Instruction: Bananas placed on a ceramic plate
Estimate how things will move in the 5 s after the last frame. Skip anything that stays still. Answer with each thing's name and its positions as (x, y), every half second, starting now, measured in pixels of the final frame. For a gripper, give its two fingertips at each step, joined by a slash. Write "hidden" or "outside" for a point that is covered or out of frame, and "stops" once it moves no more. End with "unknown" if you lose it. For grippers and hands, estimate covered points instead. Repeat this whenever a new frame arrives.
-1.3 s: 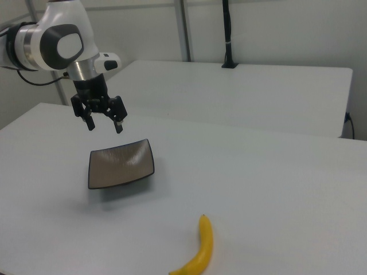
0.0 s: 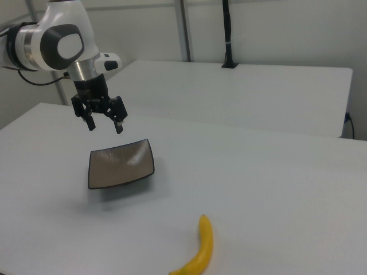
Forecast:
yellow banana: (202, 252) (202, 252) (202, 252) (202, 252) (202, 252) (202, 252) (202, 252) (203, 252) (204, 255) (204, 239) (188, 197)
gripper: (119, 132)/(94, 129) (119, 132)/(94, 129) (118, 133)/(93, 131) (134, 150)/(109, 150) (172, 167)/(144, 166) (204, 200)/(174, 198) (223, 229)/(190, 228) (224, 252)/(193, 250) (215, 255)/(204, 254) (216, 244)/(205, 244) (204, 201)/(194, 200)

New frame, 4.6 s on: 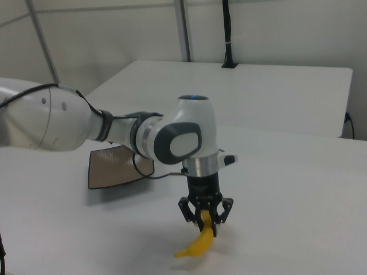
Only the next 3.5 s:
yellow banana: (204, 234) (182, 183) (152, 161) (136, 156) (135, 163) stops
gripper: (215, 234)/(204, 234) (195, 187)/(186, 185) (159, 158)/(151, 156) (140, 150)/(128, 147) (144, 140)/(121, 135) (118, 129)/(94, 123) (119, 136)/(95, 133) (126, 138)/(102, 134)

